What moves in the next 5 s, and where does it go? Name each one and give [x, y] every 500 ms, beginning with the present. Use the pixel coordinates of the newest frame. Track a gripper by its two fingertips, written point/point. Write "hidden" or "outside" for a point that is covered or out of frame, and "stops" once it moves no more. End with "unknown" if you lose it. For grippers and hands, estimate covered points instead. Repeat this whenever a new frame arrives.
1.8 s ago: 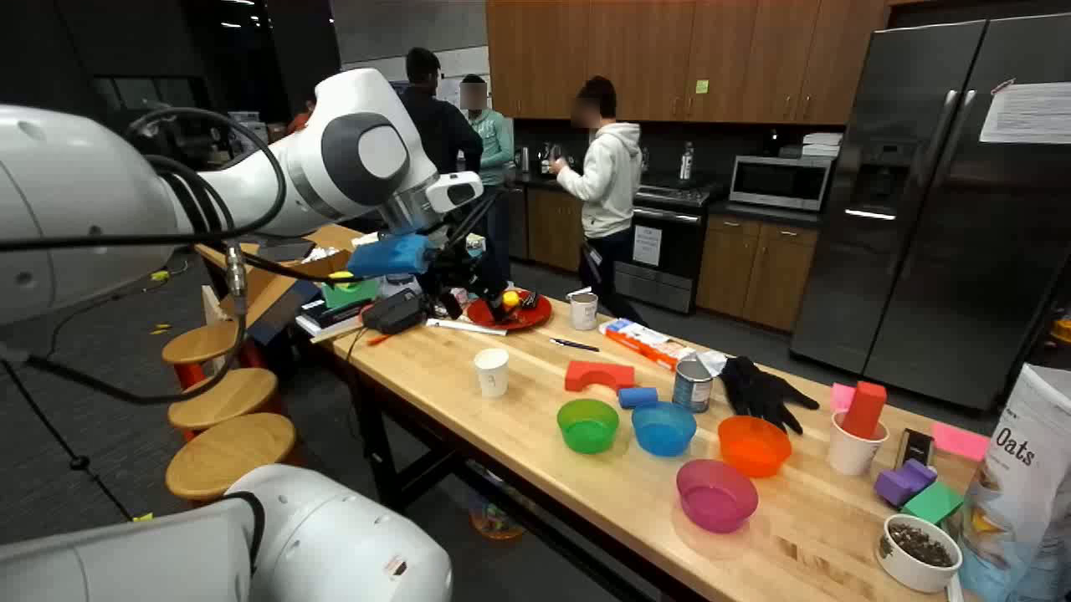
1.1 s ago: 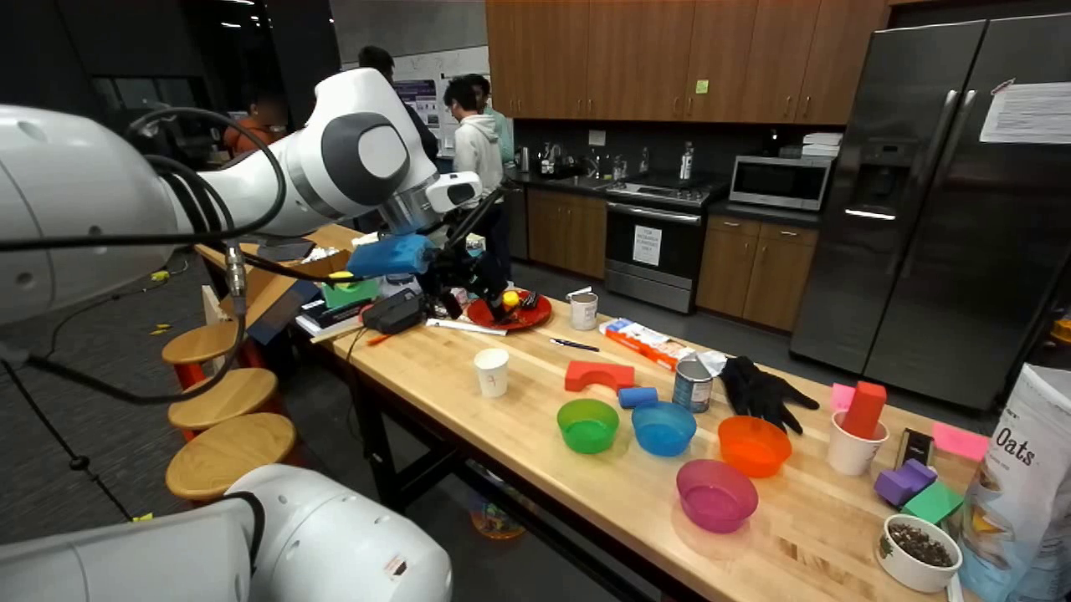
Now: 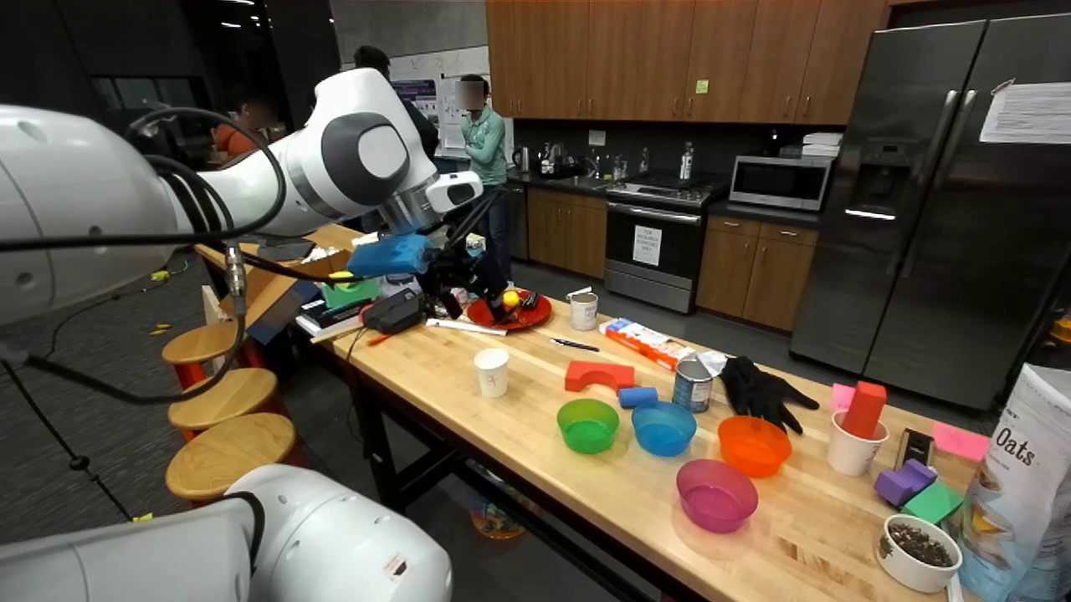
gripper: [503, 320]/[463, 318] [522, 364]/[483, 352] [548, 377]/[508, 359] [585, 396]/[546, 376] [655, 427]/[606, 405] [682, 403]/[627, 391] [657, 414]/[606, 401] [648, 437]/[599, 418] [648, 436]/[599, 418] [656, 420]/[608, 403] [658, 409]/[616, 385]

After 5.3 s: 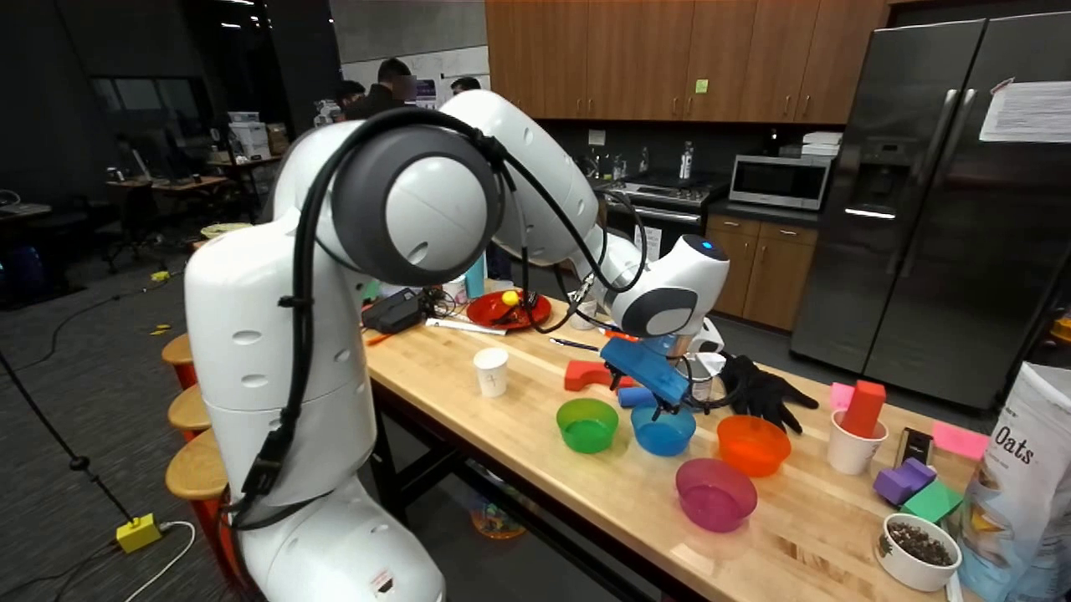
blue plastic bowl: [664, 428] [664, 428] [664, 428] [667, 431] [668, 431] [668, 431] [668, 431] [668, 431] [672, 424] [672, 406] [667, 384]
gripper: [654, 418]/[615, 391] [659, 423]/[626, 399] [656, 424]/[628, 403] [646, 419]/[635, 410] [643, 406]/[642, 406] [645, 408]/[637, 402] [653, 418]/[626, 398] [652, 424]/[628, 405] [646, 410]/[643, 408] [653, 392]/[651, 391] [648, 367]/[647, 366]

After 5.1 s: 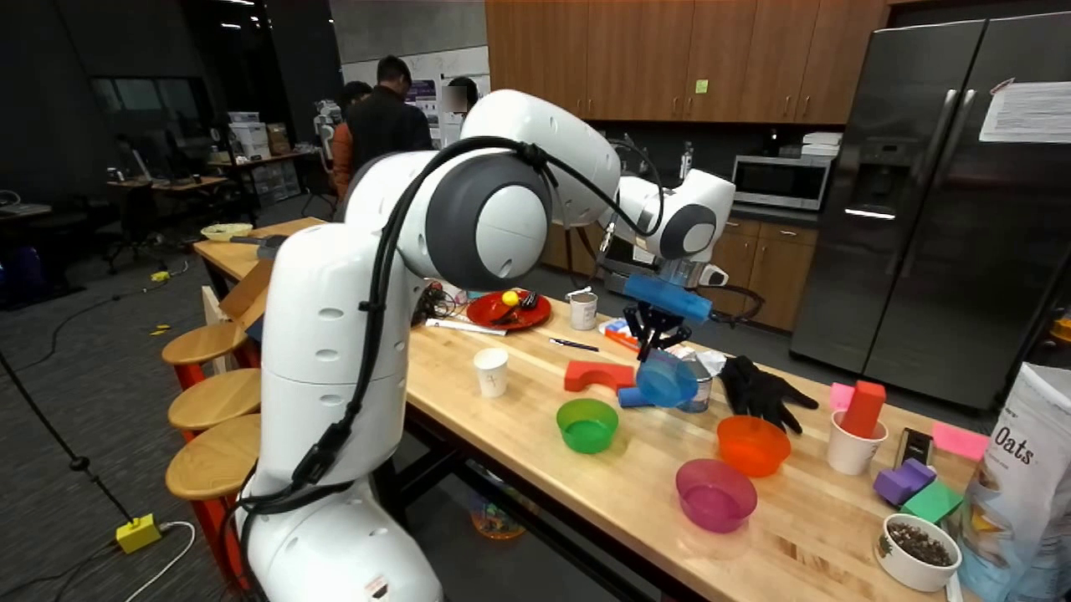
blue plastic bowl: [666, 378] [653, 367] [643, 365] [631, 365] [601, 369] [577, 377] [565, 380] [597, 390] [603, 393] stops
gripper: [643, 361]/[641, 361] [629, 350]/[628, 349] [615, 349]/[614, 348] [611, 351]/[609, 350] [576, 351]/[574, 351] [554, 364]/[553, 363] [542, 362]/[540, 361] [573, 371]/[572, 370] [585, 373]/[584, 372] stops

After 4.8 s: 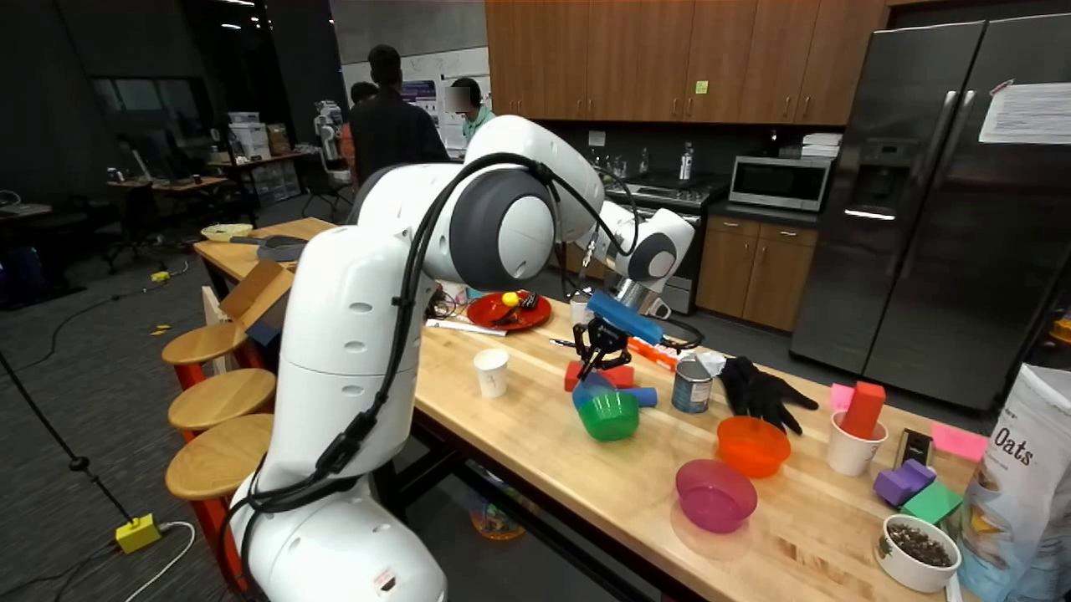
blue plastic bowl: [601, 398] [608, 395] [614, 393] [606, 387] [589, 403] [586, 411] [594, 413] [605, 414] [616, 415] [609, 423] [602, 430]
green plastic bowl: [609, 415] [606, 429] [602, 441] stops
gripper: [581, 379]/[580, 379] [588, 377]/[587, 376] [594, 371]/[593, 371] [585, 366]/[583, 365] [567, 379]/[566, 378] [565, 387]/[563, 386] [574, 392]/[573, 391] [591, 392]/[589, 392] [595, 391]/[593, 390] [609, 389]/[590, 383] [622, 385]/[584, 372]

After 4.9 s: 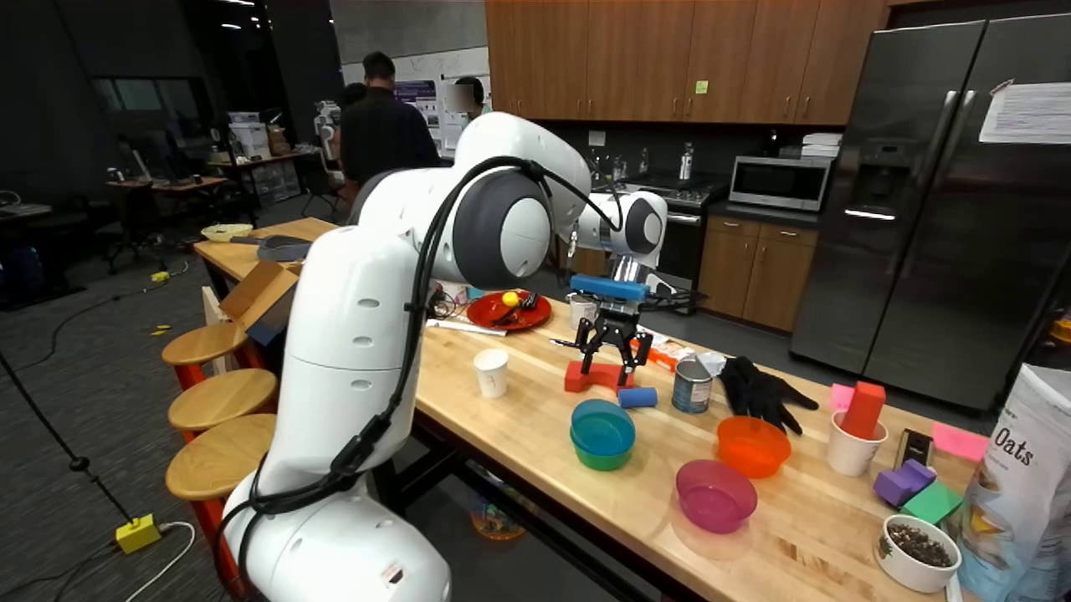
gripper: [619, 386]/[586, 375] [621, 383]/[580, 370] [611, 379]/[570, 367] [602, 378]/[560, 366] [592, 374]/[549, 363] [587, 369]/[543, 358] [583, 375]/[540, 363] [563, 395]/[523, 378] [576, 404]/[539, 389] [586, 404]/[551, 394] [587, 415]/[556, 406]

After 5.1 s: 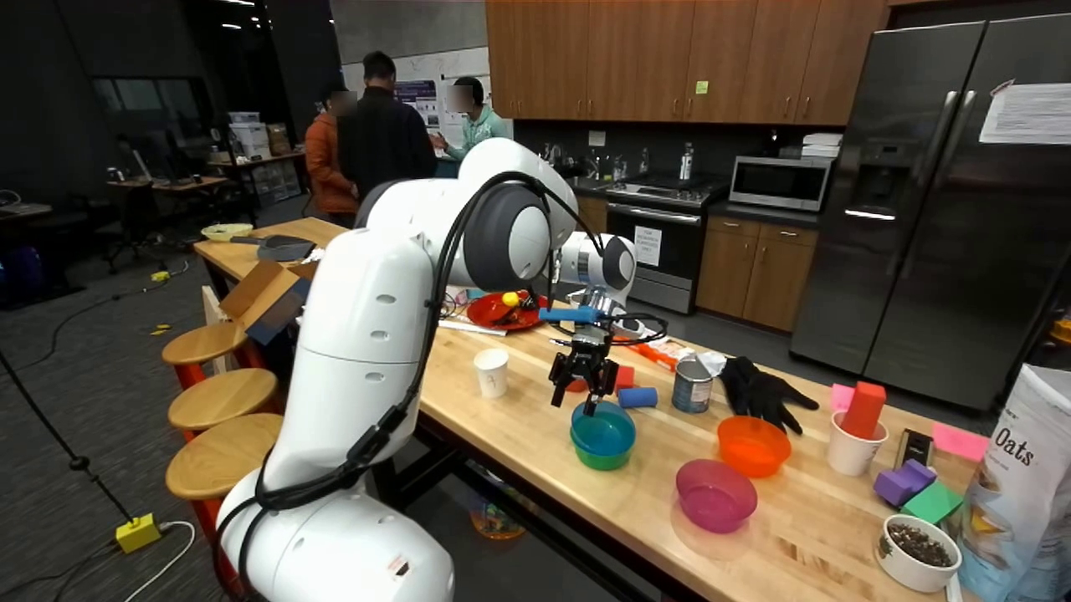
gripper: [587, 416]/[557, 407] [583, 422]/[570, 418] [579, 422]/[578, 421] [580, 421]/[576, 420] [587, 429]/[567, 424] [594, 427]/[566, 420] [584, 426]/[576, 423] [580, 419]/[579, 419] [582, 416]/[580, 416] [587, 417]/[575, 415] [598, 413]/[570, 410]

